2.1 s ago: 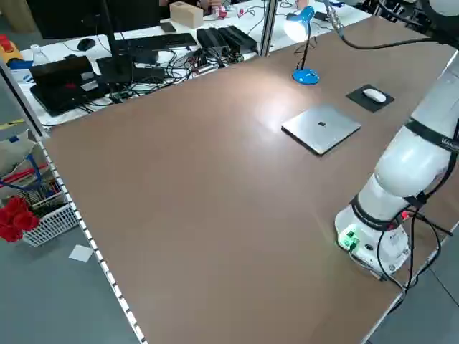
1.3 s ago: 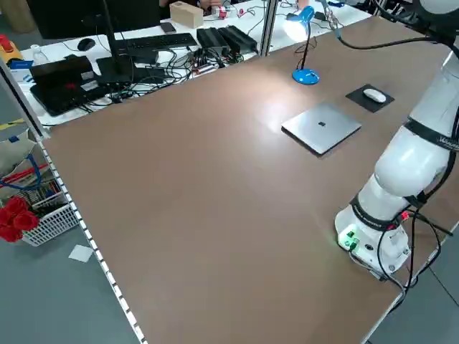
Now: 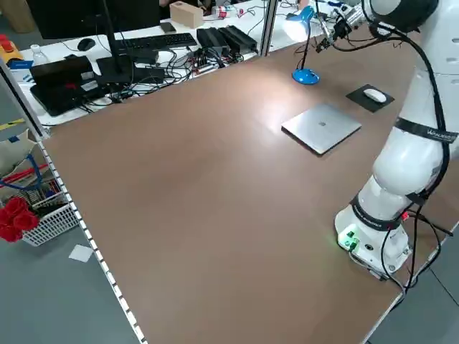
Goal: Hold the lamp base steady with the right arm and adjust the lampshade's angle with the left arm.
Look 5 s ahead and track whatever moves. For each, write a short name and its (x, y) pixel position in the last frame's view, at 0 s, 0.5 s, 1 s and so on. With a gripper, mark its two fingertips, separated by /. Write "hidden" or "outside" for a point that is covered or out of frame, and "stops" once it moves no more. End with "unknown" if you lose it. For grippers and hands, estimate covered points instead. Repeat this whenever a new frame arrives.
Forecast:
right gripper: (318, 52)/(316, 49) (312, 58)/(309, 55) (305, 64)/(303, 61) (301, 69)/(298, 66) stops

